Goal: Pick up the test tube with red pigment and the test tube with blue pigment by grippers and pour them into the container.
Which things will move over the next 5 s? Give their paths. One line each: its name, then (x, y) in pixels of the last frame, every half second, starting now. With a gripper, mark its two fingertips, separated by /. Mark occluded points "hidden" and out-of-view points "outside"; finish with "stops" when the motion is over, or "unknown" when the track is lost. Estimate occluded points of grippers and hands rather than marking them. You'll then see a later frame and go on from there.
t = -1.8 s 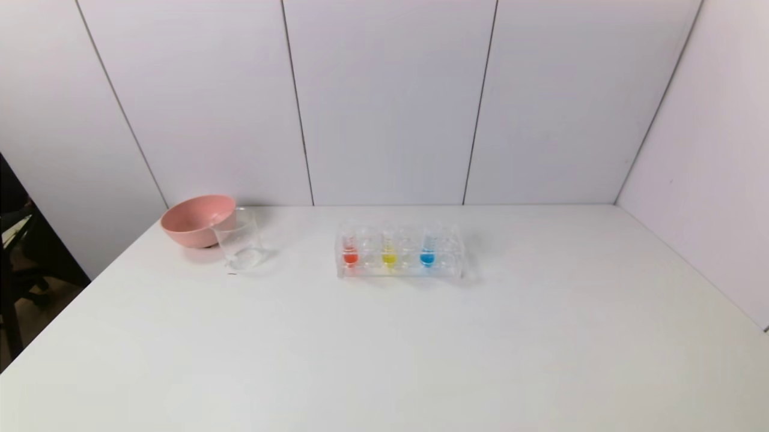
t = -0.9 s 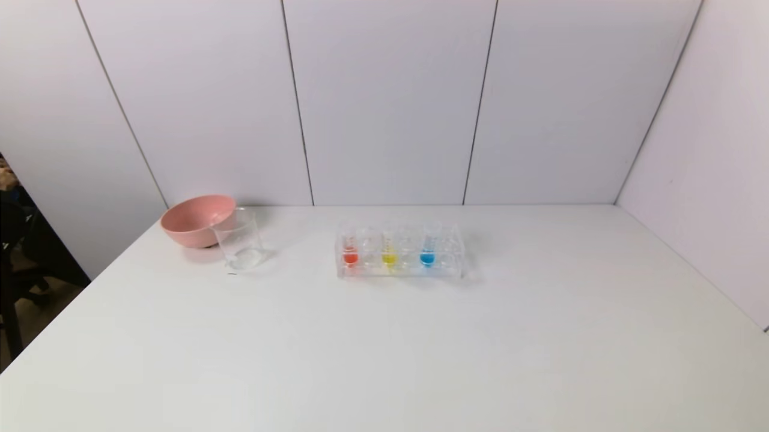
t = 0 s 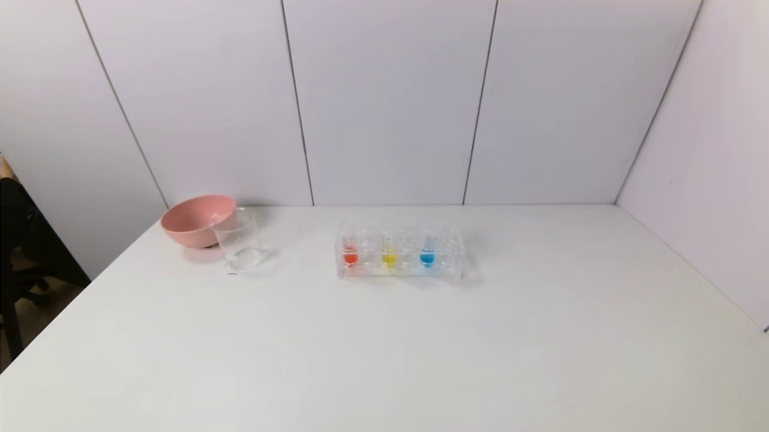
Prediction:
robot's left gripper: outside outside outside (17, 168)/(95, 178) (129, 133)/(188, 140) (192, 138)/(240, 145) (245, 157)/(278, 172) (277, 165)/(298, 189) (297, 185)/(306, 216) (313, 191)/(321, 222) (333, 202)/(346, 231)

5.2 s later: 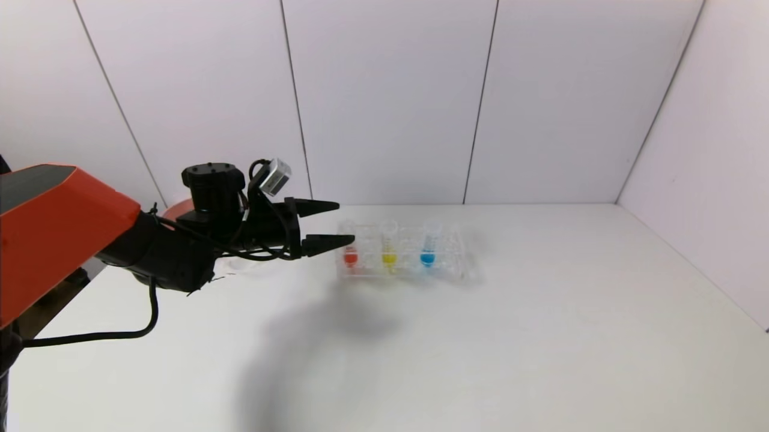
test tube with red liquid: (348, 247) (348, 247) (348, 247) (348, 247) (348, 247) (348, 247) (348, 247) (348, 246) (348, 242) (348, 229) (346, 214)
robot's left gripper: (336, 208)/(349, 236) (342, 215)/(355, 242) (345, 219)/(358, 245) (346, 220)/(358, 246) (347, 223)/(360, 249) (352, 228)/(361, 247) (355, 234)/(358, 241) (355, 234)/(359, 241) (356, 228)/(359, 235) (356, 214)/(359, 221) (352, 195)/(356, 201)

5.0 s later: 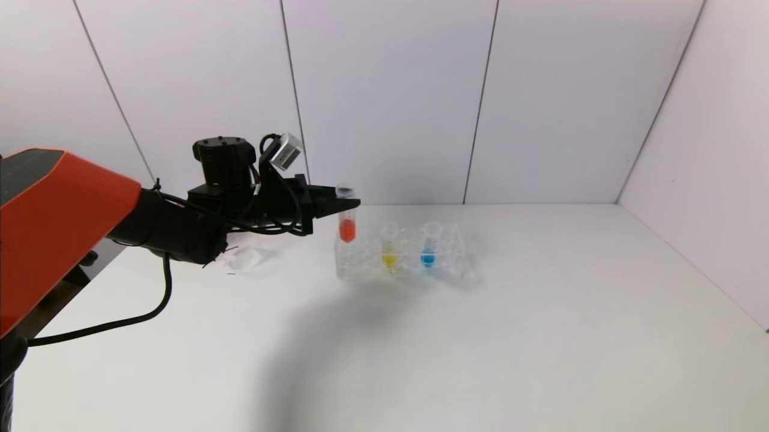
test tube with red liquid: (346, 214) (335, 193) (304, 176) (268, 163) (241, 157) (229, 155) (212, 162) (188, 167) (168, 173) stops
robot's left gripper: (352, 195)/(356, 201) (341, 173)/(346, 179) (306, 154)/(315, 159) (264, 139)/(277, 141) (236, 130)/(250, 132) (225, 127)/(239, 129) (206, 139)/(220, 140) (180, 144)/(194, 145) (157, 150)/(172, 150) (153, 156)/(168, 156) (159, 158)/(173, 158)

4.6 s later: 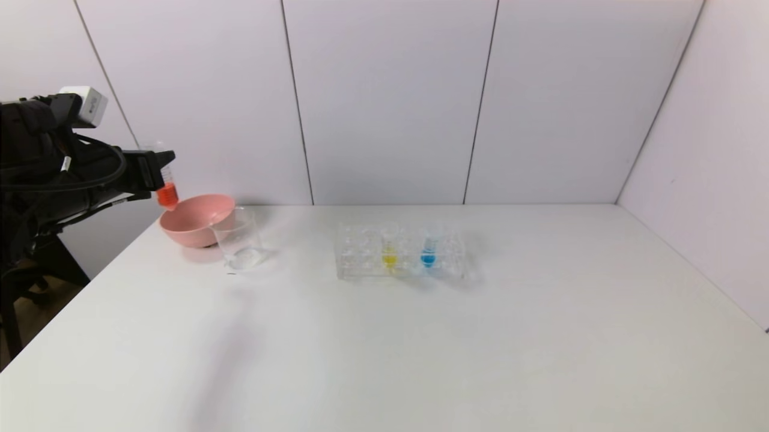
robot's left gripper: (154, 155)/(169, 155) (159, 158)/(174, 158) (164, 158)/(178, 159) (170, 159)/(183, 161) (171, 164)/(183, 167) (165, 170)/(177, 176) (167, 168)/(178, 175) (169, 167)/(179, 176) (176, 168)/(183, 178) (176, 172)/(180, 183) (176, 178)/(180, 189)

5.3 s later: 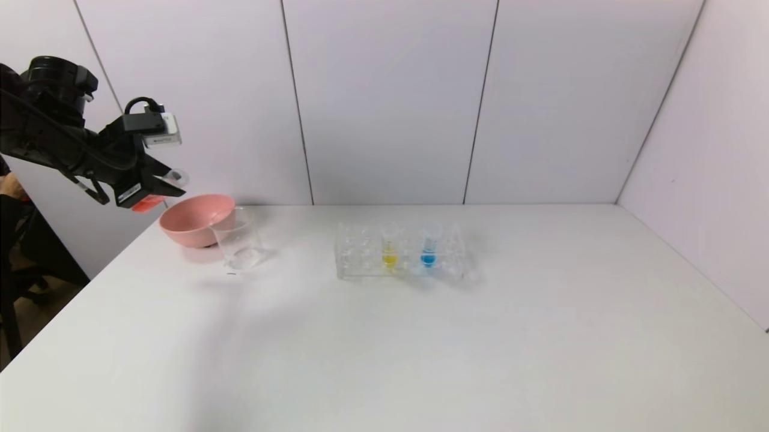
test tube with red liquid: (160, 191) (159, 198) (163, 199) (167, 199) (171, 200) (171, 201) (172, 203) (175, 204) (177, 205) stops
robot's left gripper: (176, 179)/(179, 190) (176, 186)/(179, 198) (181, 188)/(183, 200) (186, 189)/(188, 201) (189, 190)/(191, 202) (193, 192)/(195, 204) (196, 192)/(198, 204) stops

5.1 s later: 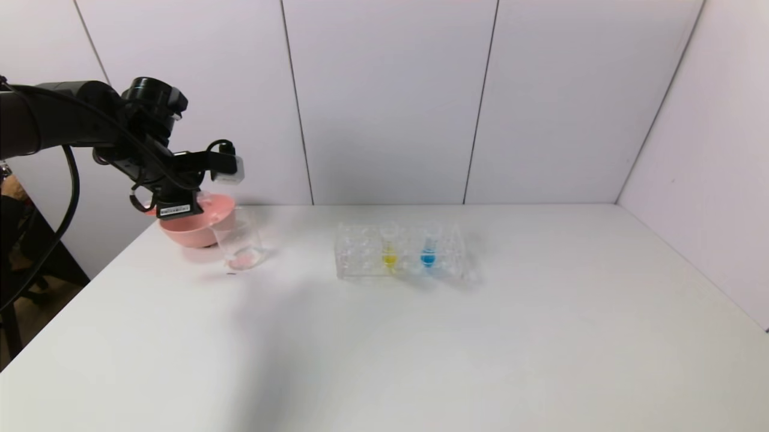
test tube with red liquid: (181, 205) (186, 203) (189, 201) (189, 200) (188, 200) (187, 200) (187, 198) (185, 190) (177, 155) (168, 121) (175, 126)
robot's left gripper: (198, 196)/(199, 208) (201, 193)/(202, 206) (203, 193)/(204, 206) (203, 192)/(204, 205) (201, 192)/(202, 205) (200, 192)/(201, 205) (201, 192)/(201, 204) (199, 183)/(201, 196) (192, 145)/(201, 157) (178, 100)/(194, 106) (167, 97)/(183, 100)

